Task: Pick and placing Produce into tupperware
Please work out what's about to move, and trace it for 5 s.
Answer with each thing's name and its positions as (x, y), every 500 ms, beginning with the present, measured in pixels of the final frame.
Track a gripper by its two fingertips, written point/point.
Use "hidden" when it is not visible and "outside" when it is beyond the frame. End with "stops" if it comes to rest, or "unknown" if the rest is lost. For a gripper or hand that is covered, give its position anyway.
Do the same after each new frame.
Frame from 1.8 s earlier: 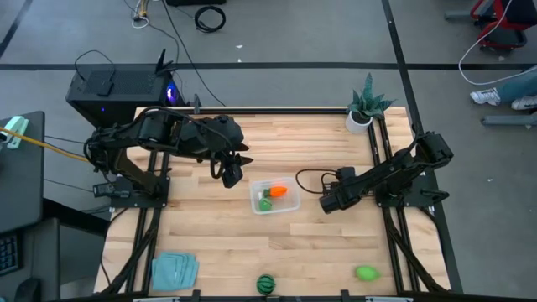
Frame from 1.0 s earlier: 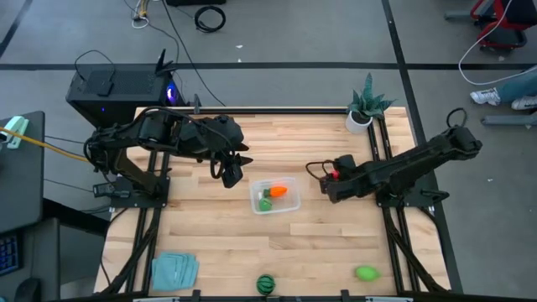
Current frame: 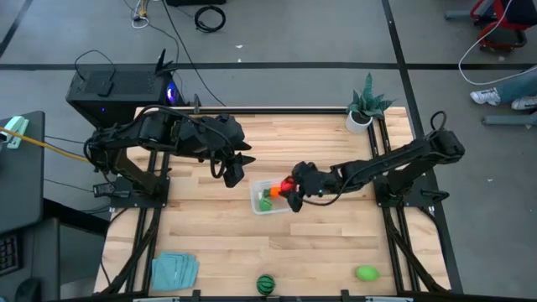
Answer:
red toy tomato: (288, 185) (284, 195) (285, 195) (287, 199) stops
robot's left gripper: (251, 148)/(255, 159) (252, 147)/(255, 159) (251, 147)/(254, 159) (250, 149)/(253, 161) (252, 148)/(256, 160) (249, 151)/(252, 159) (249, 172)/(249, 175) (254, 174)/(254, 176) stops
robot's right gripper: (279, 193)/(286, 182) (275, 203)/(282, 191) (275, 202)/(282, 189) (275, 202)/(282, 188) (289, 195)/(294, 183) (327, 229)/(327, 228) (364, 261)/(364, 260) (378, 268)/(377, 265) (375, 278)/(371, 261) (368, 288)/(366, 268) (367, 285)/(365, 265)

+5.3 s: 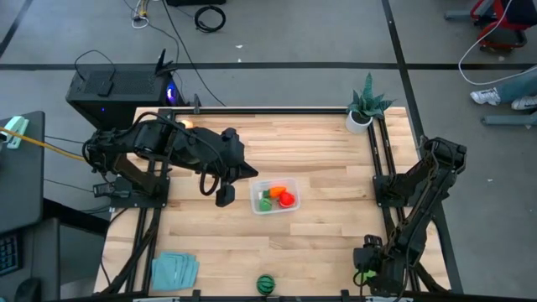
light green toy lime: (367, 273) (367, 273) (368, 273) (368, 273) (368, 273) hidden (352, 243) (325, 207) (300, 182) (290, 186) (280, 190)
robot's right gripper: (366, 285)/(364, 265) (365, 284)/(364, 265) (367, 285)/(366, 265) (368, 283)/(367, 263) (366, 276)/(365, 262) (364, 273)/(364, 261) (355, 256)/(356, 245) (325, 214)/(326, 203) (288, 190)/(288, 178) (277, 197)/(277, 186) (277, 202)/(277, 190)

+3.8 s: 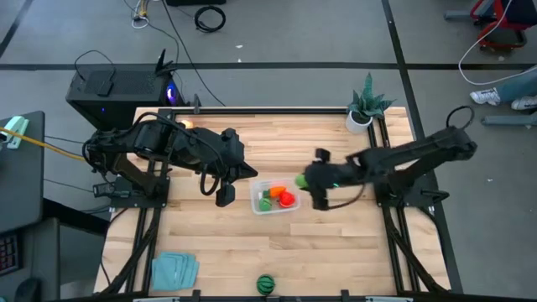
light green toy lime: (305, 180) (294, 185) (284, 189) (274, 193) stops
robot's left gripper: (257, 174)/(257, 175) (257, 174)/(257, 175) (257, 174)/(257, 175) (257, 174)/(257, 175) (253, 174)/(253, 175) (231, 143)/(231, 144) (212, 107)/(212, 107) (194, 114)/(195, 114) (196, 112)/(196, 112) (191, 110)/(199, 111) (180, 116)/(192, 115)
robot's right gripper: (301, 188)/(302, 176) (279, 194)/(279, 184) (277, 201)/(277, 189) (276, 199)/(277, 186) (276, 197)/(278, 182) (287, 183)/(287, 181) (299, 170)/(299, 170) (317, 151)/(317, 151) (319, 125)/(319, 125) (322, 116)/(322, 116) (317, 127)/(317, 127)

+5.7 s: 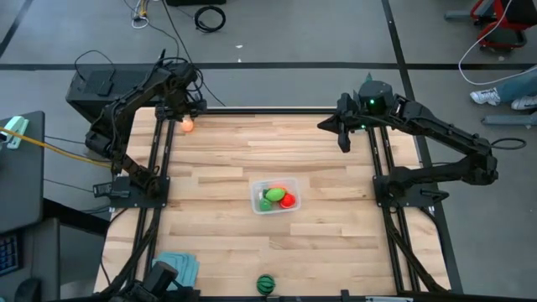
toy peach: (186, 126) (186, 126) (186, 126) (186, 126) (187, 126) (189, 126) (190, 126) (195, 126) (199, 127) stops
robot's left gripper: (183, 121)/(193, 120) (184, 121)/(194, 122) (184, 120)/(194, 121) (185, 114)/(204, 116) (183, 118)/(201, 120) (180, 123)/(198, 125) (184, 123)/(202, 124) (187, 124)/(204, 126) (191, 129)/(208, 132) (197, 131)/(209, 133) (197, 131)/(208, 133)

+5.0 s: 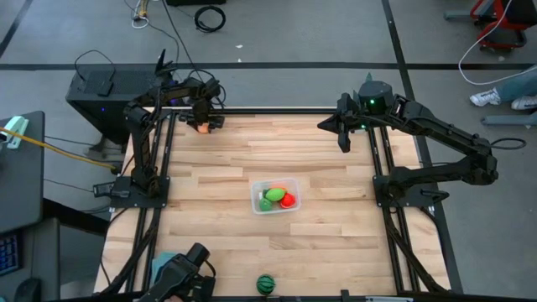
toy peach: (203, 128) (203, 128) (206, 128) (211, 120) (233, 124) hidden hidden (260, 190) (260, 191) hidden hidden
robot's left gripper: (197, 131)/(208, 133) (200, 132)/(211, 134) (201, 132)/(212, 135) (207, 125)/(218, 128) (229, 128)/(239, 134) (250, 164)/(260, 173) (254, 182)/(265, 191) (256, 189)/(266, 198) (256, 190)/(267, 199) (258, 191)/(268, 202) (258, 190)/(269, 203)

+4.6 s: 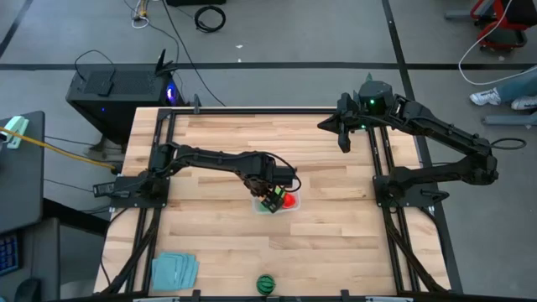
robot's left gripper: (258, 192)/(267, 202) (257, 189)/(270, 202) (256, 185)/(269, 198) (252, 193)/(266, 209) (245, 207)/(260, 225) (242, 212)/(254, 233) (230, 226)/(237, 252) (229, 232)/(231, 260) (235, 235)/(238, 263) (250, 247)/(252, 277) (257, 253)/(259, 283)
robot's right gripper: (318, 127)/(318, 126) (318, 127)/(318, 126) (318, 127)/(318, 126) (316, 143)/(316, 142) (324, 198)/(324, 198) (312, 235)/(312, 235) (293, 256)/(293, 256) (292, 262)/(291, 258) (293, 268)/(288, 254) (279, 274)/(275, 260) (276, 284)/(273, 268)

